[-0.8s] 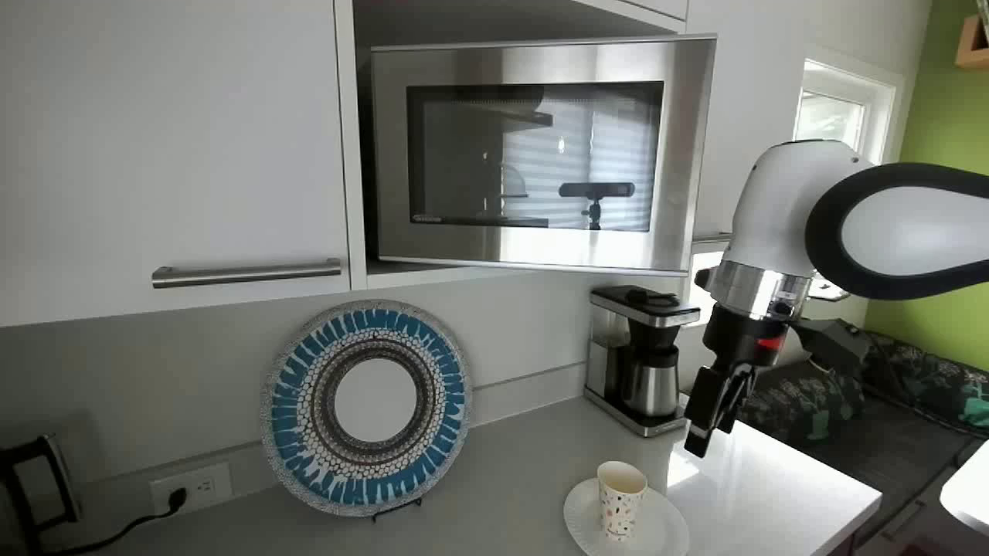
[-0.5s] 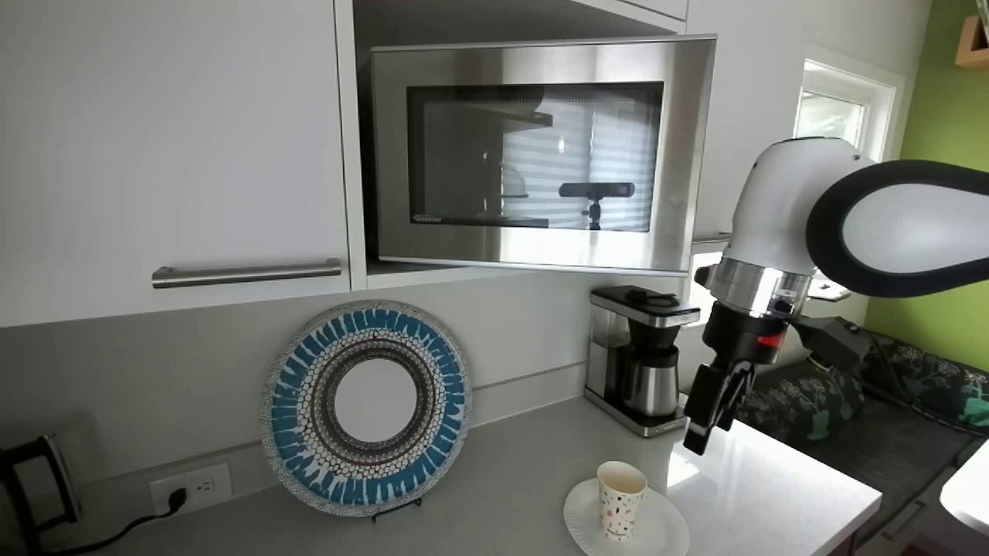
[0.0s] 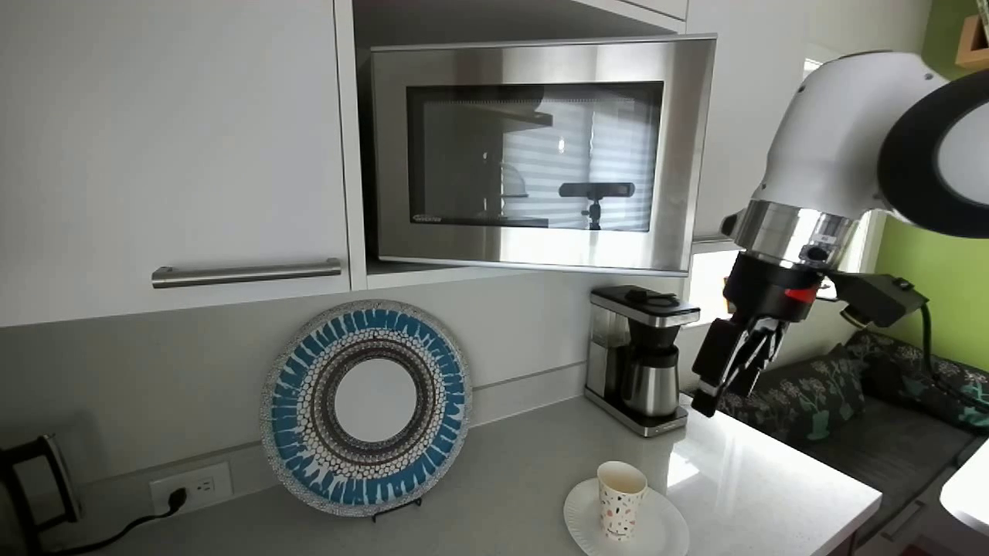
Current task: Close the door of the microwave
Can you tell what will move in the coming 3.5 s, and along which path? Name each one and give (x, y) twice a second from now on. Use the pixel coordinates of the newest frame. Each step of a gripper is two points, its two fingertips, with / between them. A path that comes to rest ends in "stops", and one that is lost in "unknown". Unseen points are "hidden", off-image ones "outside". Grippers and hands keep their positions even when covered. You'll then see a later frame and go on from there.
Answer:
stainless steel microwave door: (538, 154) (538, 154) (538, 154) (537, 154) (530, 156) (517, 156) stops
gripper: (737, 393)/(705, 411) (757, 350)/(708, 362) (701, 282)/(657, 292) (654, 246)/(638, 252) (634, 220)/(634, 220) (617, 232)/(616, 232) (610, 233)/(609, 233) (609, 226)/(609, 226)

